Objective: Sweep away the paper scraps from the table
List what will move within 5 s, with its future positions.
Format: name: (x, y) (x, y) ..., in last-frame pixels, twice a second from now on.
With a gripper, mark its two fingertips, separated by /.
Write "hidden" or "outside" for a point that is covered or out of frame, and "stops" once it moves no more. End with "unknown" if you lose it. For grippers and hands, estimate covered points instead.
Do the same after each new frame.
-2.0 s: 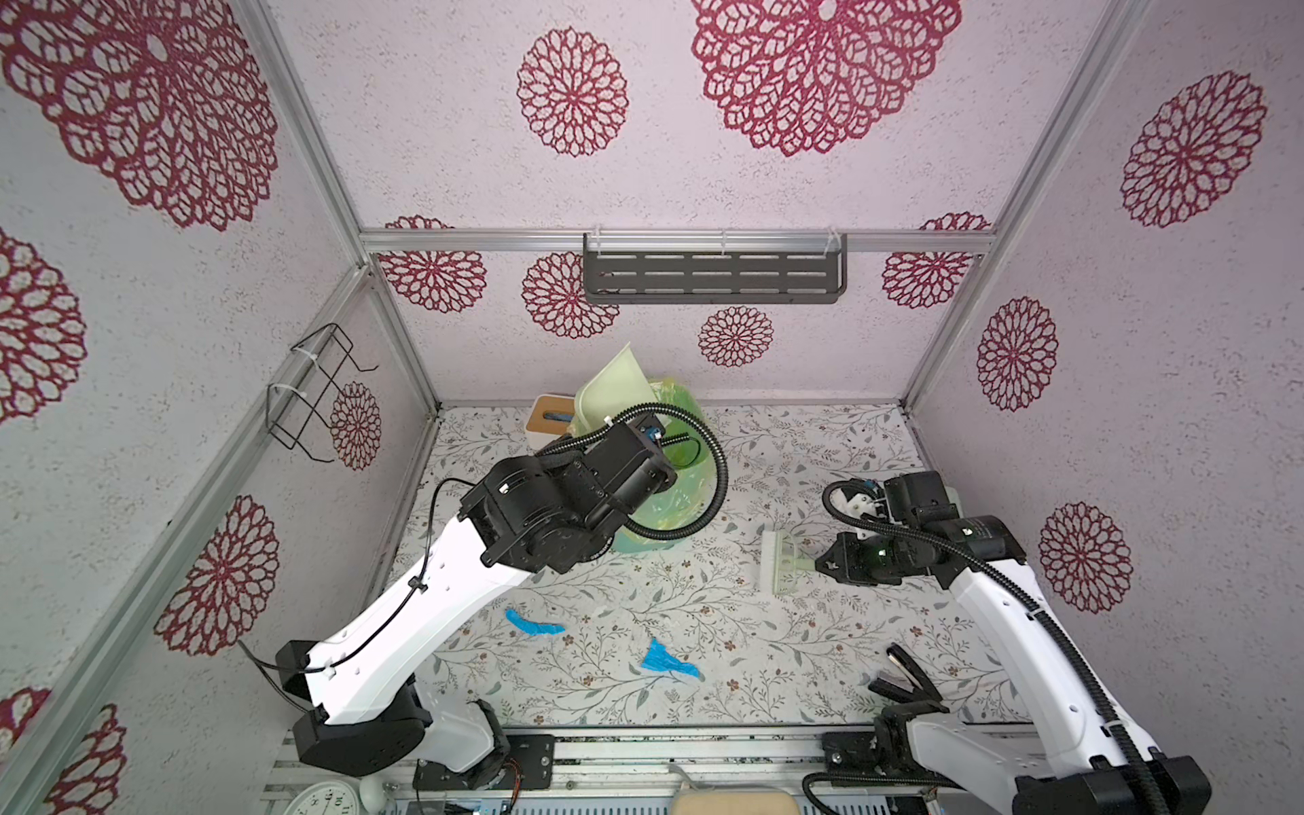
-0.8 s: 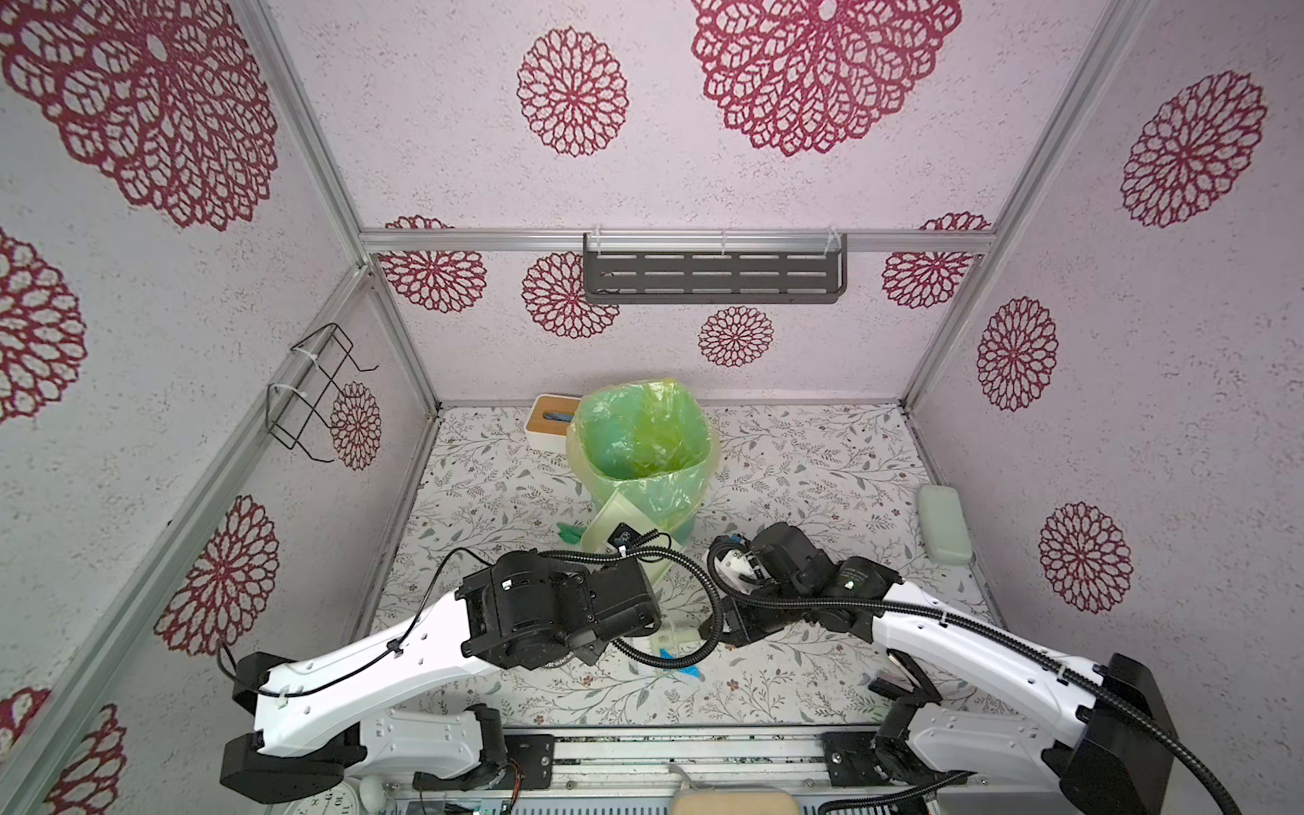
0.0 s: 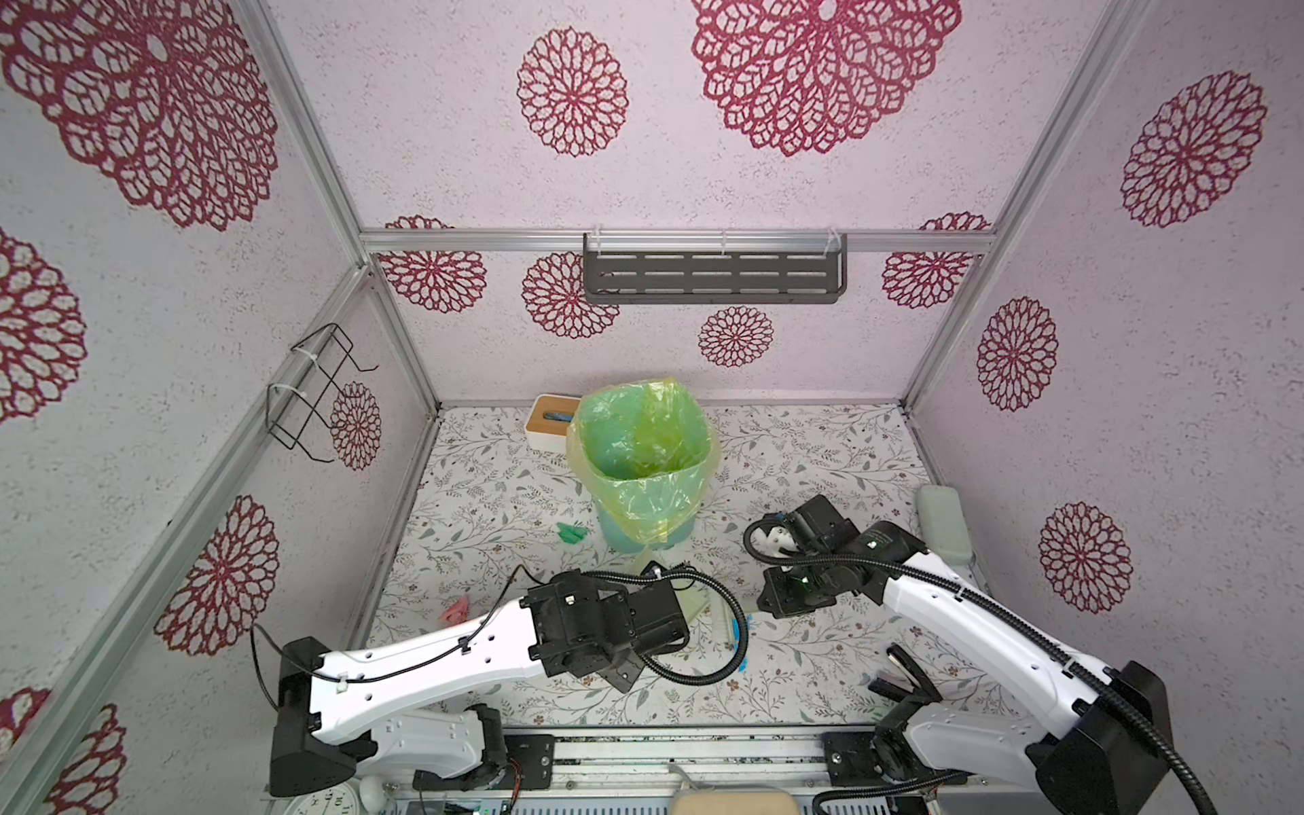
pale green dustpan: (664, 599) (689, 640) (699, 650) (702, 653) (698, 650) (697, 648) (697, 648) (693, 642) (695, 632) (704, 609) (715, 552)
pale green hand brush: (748, 607) (782, 585) (809, 591) (807, 599) (782, 602) (769, 600) (753, 601) (746, 592) (773, 564) (793, 559) (795, 562)
wide blue paper scrap: (738, 642) (750, 634) (756, 629) (754, 630) (738, 638) (728, 642) (720, 643) (710, 640) (711, 627) (725, 602) (721, 552)
robot's left gripper: (614, 645)/(625, 652) (632, 673)/(641, 682) (643, 674)/(650, 685) (651, 666)/(657, 676) (650, 667)/(656, 677) (651, 666)/(658, 676) (651, 665)/(657, 676) (649, 658)/(656, 668) (652, 643)/(659, 653) (663, 631)/(671, 641) (656, 588)/(665, 599)
robot's right gripper: (761, 605)/(766, 604) (804, 588)/(809, 587) (828, 585)/(833, 585) (814, 603)/(819, 602) (785, 602)/(790, 601) (782, 595)/(788, 593) (762, 606)/(767, 605) (741, 607)/(746, 605) (789, 559)/(794, 559) (816, 564)/(822, 564) (816, 563)/(821, 564)

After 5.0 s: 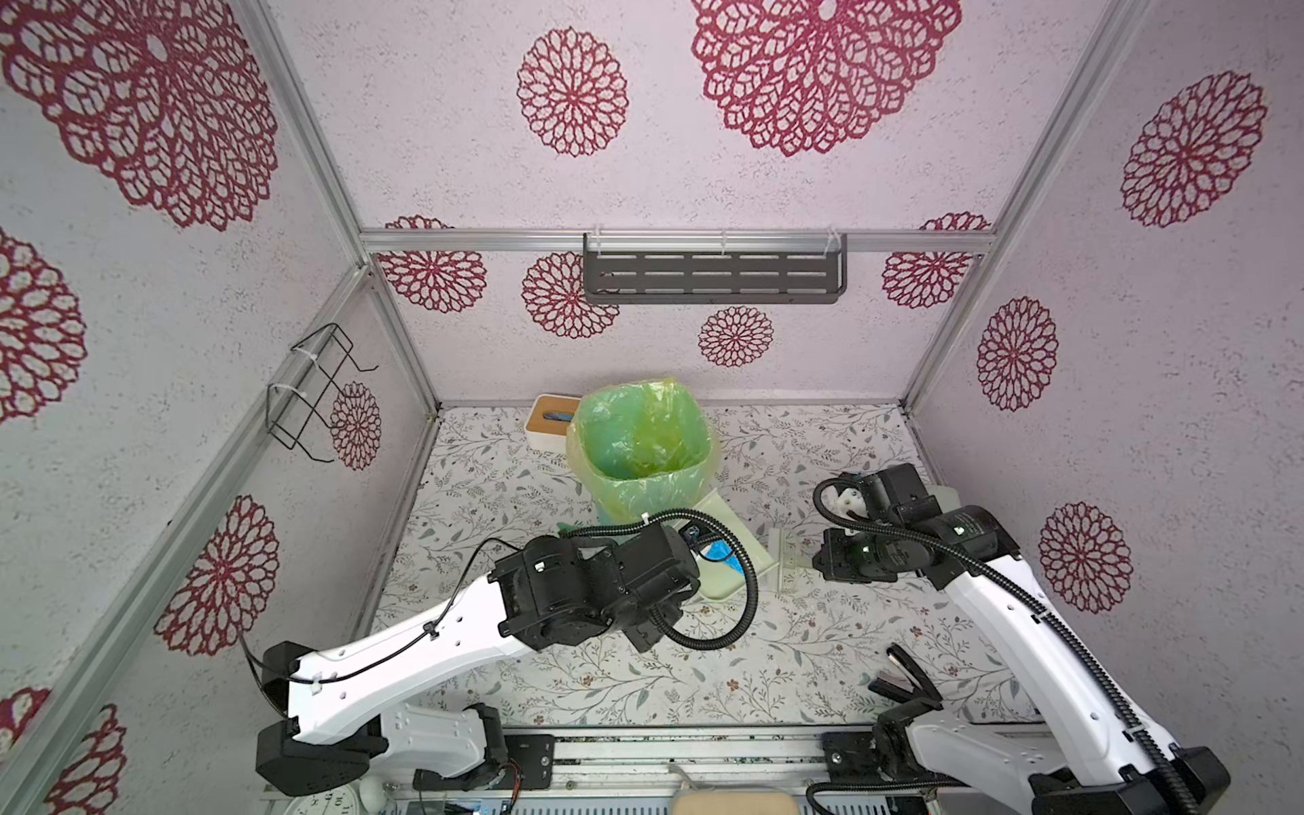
pale green dustpan: (715, 552) (660, 478) (623, 429) (623, 417) (631, 421) (624, 430) (621, 420) (617, 395) (613, 405) (573, 420) (555, 431)
pale green hand brush: (795, 562) (792, 561) (789, 560) (787, 560) (786, 560) (780, 564) (774, 562) (744, 583) (652, 617) (582, 613) (544, 619)
wide blue paper scrap: (721, 552) (662, 478) (627, 426) (624, 419) hidden (648, 438) hidden hidden (656, 463) stops
robot's left gripper: (656, 588)/(665, 599) (603, 519)/(615, 527) (564, 470)/(576, 476) (560, 446)/(569, 454) (571, 452)/(578, 462) (579, 456)/(582, 467) (573, 441)/(576, 452) (574, 432)/(581, 442) (563, 464)/(574, 472) (527, 486)/(540, 491) (516, 499)/(530, 504)
robot's right gripper: (816, 563)/(821, 564) (814, 566)/(819, 566) (815, 564)/(820, 565) (813, 565)/(818, 566) (814, 566)/(819, 566) (807, 567)/(811, 567) (802, 565)/(807, 565) (773, 587)/(777, 587) (685, 620)/(689, 619) (613, 620)/(616, 619) (577, 617)/(581, 616)

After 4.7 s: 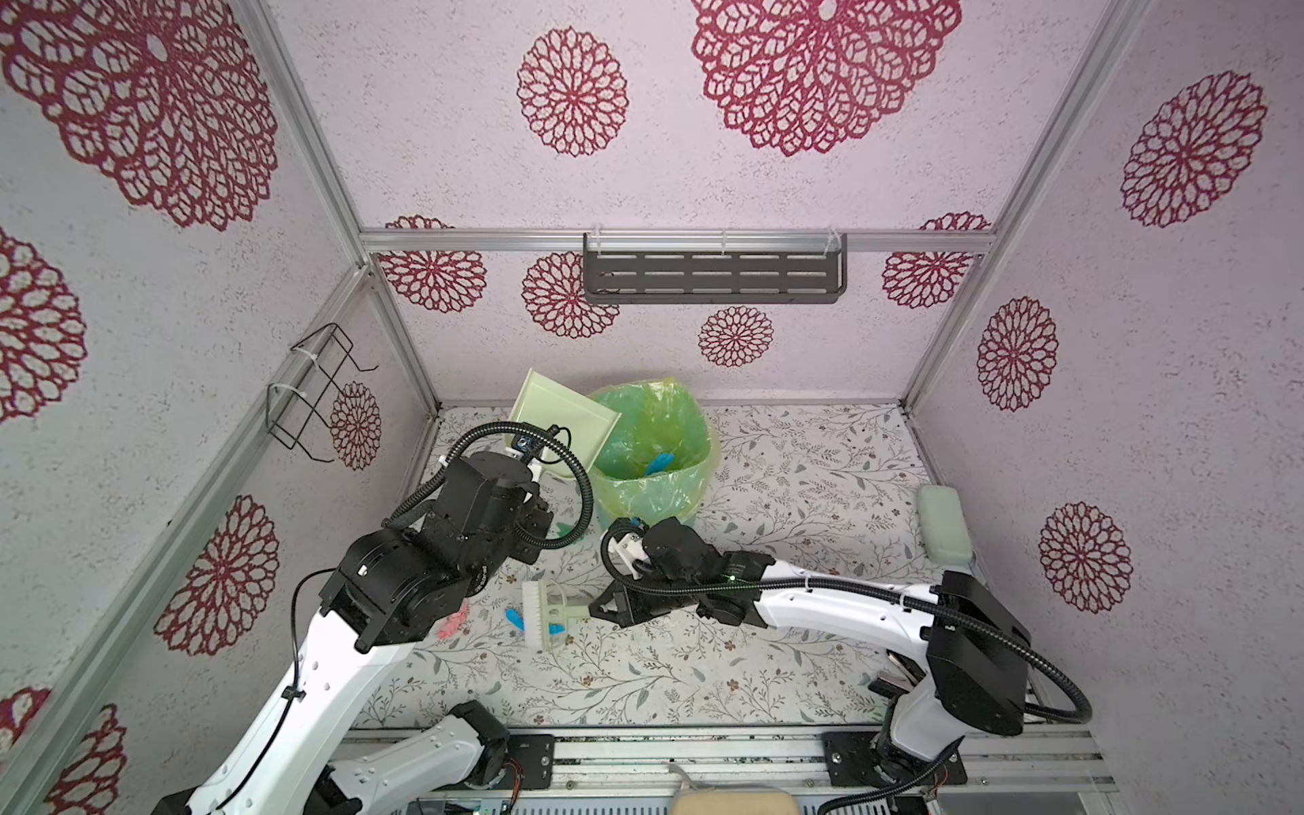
pale green dustpan: (556, 426) (555, 435) (557, 440) (562, 445) (584, 469) (630, 524) (660, 598) (676, 632) (683, 640) stops
pale green hand brush: (554, 611) (537, 624) (557, 636) (590, 635) (615, 623) (692, 614) (747, 596) (779, 584) (779, 581) (763, 581) (747, 581)
curved blue paper scrap: (534, 623) (535, 626) (560, 632) (596, 638) (625, 634) (682, 628) (721, 629) stops
robot's left gripper: (521, 492)/(534, 497) (517, 502)/(530, 507) (517, 507)/(530, 513) (520, 511)/(533, 517) (530, 517)/(542, 523) (591, 580)/(601, 587) (610, 648)/(619, 656) (622, 663)/(631, 671) (634, 662)/(642, 671) (642, 663)/(649, 672) (645, 664)/(652, 673)
robot's right gripper: (591, 611)/(594, 610) (568, 622)/(572, 621) (573, 627)/(577, 626) (636, 634)/(641, 635) (622, 624)/(627, 625) (726, 615)/(730, 616) (775, 599)/(780, 600) (798, 583)/(804, 583) (793, 583)/(798, 583) (782, 584)/(787, 582) (747, 595)/(752, 593)

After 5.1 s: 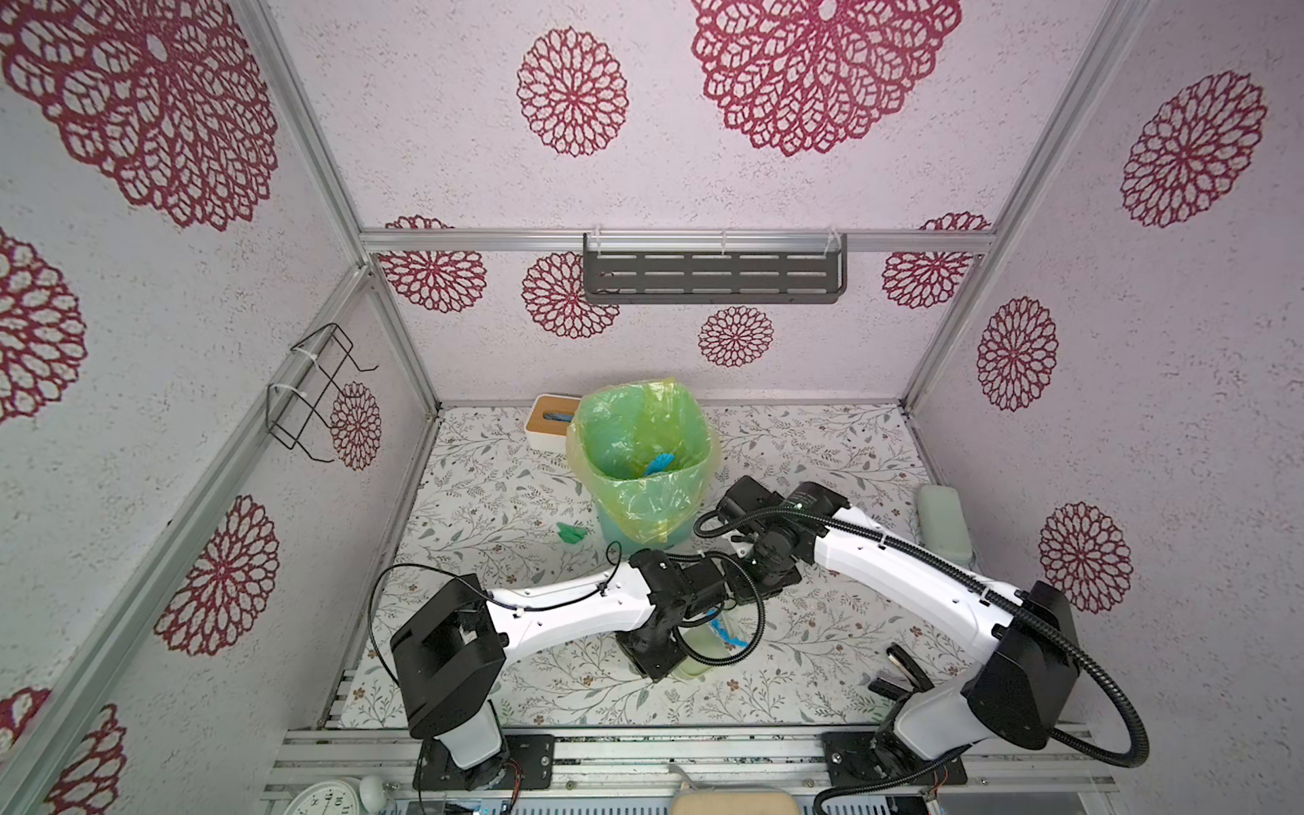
pale green dustpan: (693, 642) (693, 641) (693, 640) (697, 621) (709, 579) (678, 519) (636, 454) (624, 424) (631, 418) (636, 410) (620, 396)
pale green hand brush: (744, 581) (749, 570) (755, 558) (771, 553) (794, 564) (793, 564) (785, 561) (781, 563) (777, 567) (771, 575) (737, 589)
curved blue paper scrap: (725, 634) (717, 637) (709, 641) (720, 621) (726, 574) (689, 517) (641, 458) hidden hidden hidden hidden
robot's left gripper: (644, 664)/(651, 673) (642, 664)/(649, 673) (650, 657)/(658, 666) (656, 649)/(664, 659) (662, 608)/(671, 618) (629, 543)/(640, 551) (568, 484)/(580, 490) (576, 457)/(586, 464) (577, 438)/(583, 448) (592, 435)/(595, 445) (589, 421)/(595, 431)
robot's right gripper: (738, 597)/(743, 596) (724, 605)/(729, 604) (759, 574)/(764, 574) (807, 553)/(812, 554) (822, 571)/(827, 572) (818, 564)/(822, 565) (814, 567)/(818, 568) (812, 567)/(817, 568) (810, 572)/(814, 573) (805, 572)/(809, 574) (780, 589)/(784, 590)

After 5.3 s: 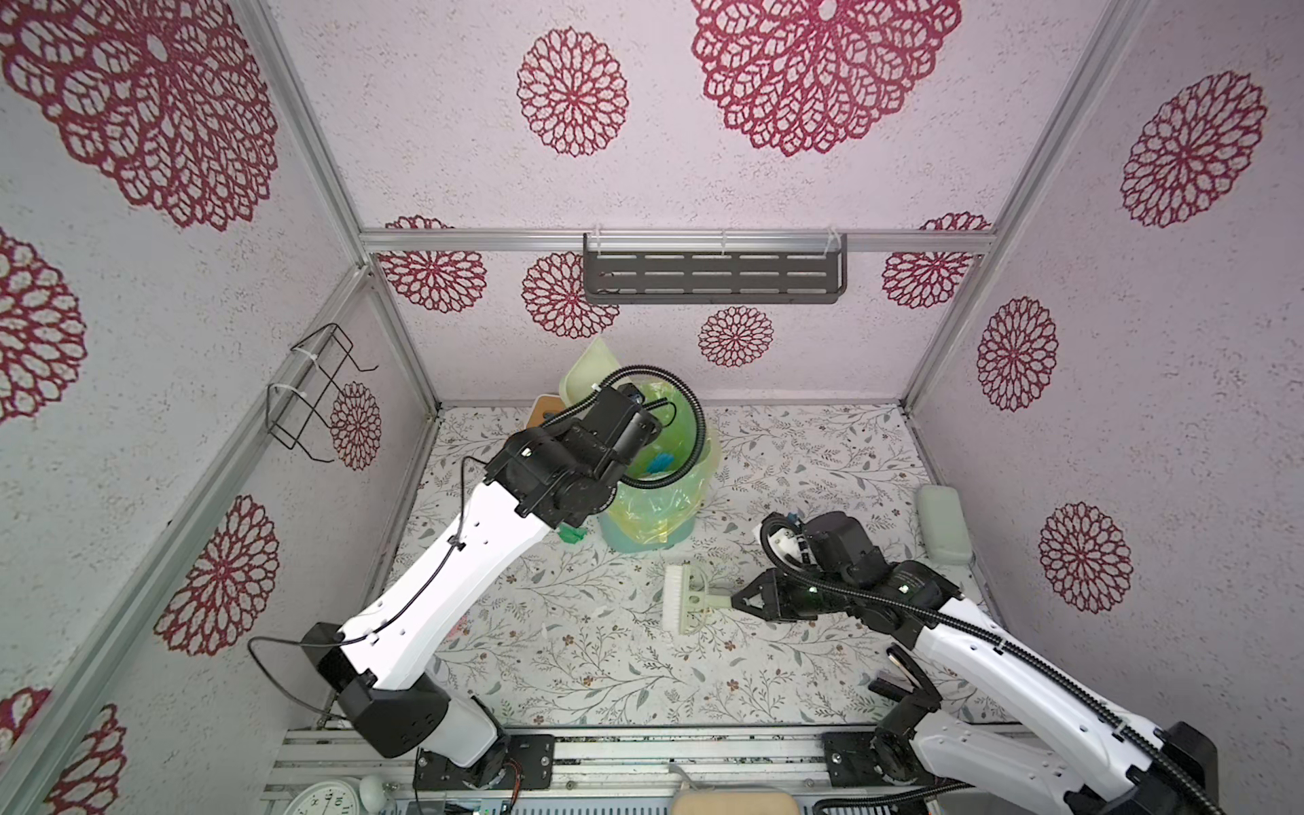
pale green dustpan: (597, 387) (562, 396) (537, 405) (522, 416) (518, 420) (518, 422) (522, 424) (526, 426) (531, 428) (546, 437) (611, 475)
pale green hand brush: (693, 599) (591, 612) (511, 612) (470, 612) (467, 613) (477, 611) (506, 602) (534, 596) (581, 605) (684, 605) (740, 593)
pink paper scrap: (452, 617) (452, 617) (452, 617) (456, 616) (467, 612) (481, 605) (520, 605) (553, 606) (593, 608) (684, 615) (729, 613)
robot's left gripper: (555, 435)/(565, 443) (518, 461)/(531, 466) (504, 468)/(518, 472) (496, 487)/(510, 490) (486, 490)/(500, 494) (488, 491)/(501, 495) (492, 492)/(506, 496) (494, 492)/(508, 496) (500, 493)/(513, 496) (508, 497)/(521, 501) (568, 533)/(579, 539)
robot's right gripper: (733, 603)/(736, 603) (626, 620)/(630, 619) (542, 599)/(546, 598) (490, 588)/(494, 587) (482, 592)/(486, 591) (512, 595)/(516, 595) (580, 604)/(584, 603) (553, 578)/(558, 578) (609, 600)/(613, 600) (706, 620)/(711, 621) (765, 597)/(770, 598)

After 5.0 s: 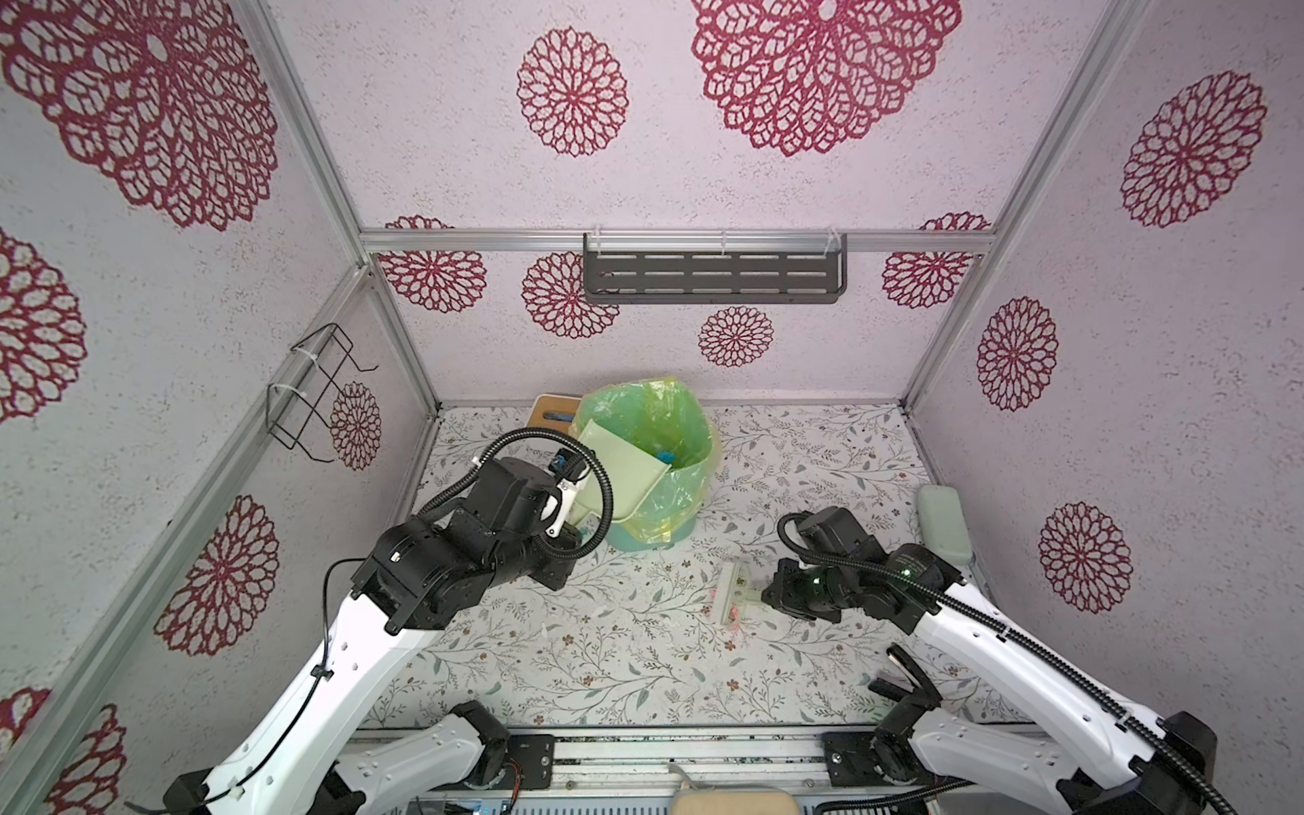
pale green dustpan: (611, 475) (655, 585) (677, 630) (685, 637) (693, 642) (693, 642) (693, 642) (691, 640) (692, 635) (698, 619) (707, 601)
pale green hand brush: (740, 593) (772, 590) (783, 590) (780, 581) (766, 577) (758, 578) (744, 584) (733, 583) (752, 572) (775, 569) (784, 577)
pink paper scrap: (729, 613) (729, 617) (726, 614) (725, 613) (727, 613) (727, 615) (722, 622) (707, 633) (704, 629) (711, 611) (721, 591)
robot's left gripper: (568, 533)/(579, 539) (615, 631)/(625, 640) (628, 658)/(636, 667) (639, 662)/(648, 671) (645, 662)/(653, 671) (649, 658)/(657, 667) (645, 663)/(653, 671) (644, 662)/(652, 671) (648, 657)/(656, 665) (652, 643)/(660, 651) (660, 617)/(669, 627)
robot's right gripper: (765, 597)/(770, 598) (799, 589)/(804, 589) (799, 593)/(804, 593) (789, 583)/(795, 583) (781, 575)/(786, 574) (776, 579)/(781, 577) (753, 590)/(757, 588) (727, 603)/(731, 601) (762, 582)/(768, 581) (799, 572)/(804, 572) (799, 578)/(804, 578)

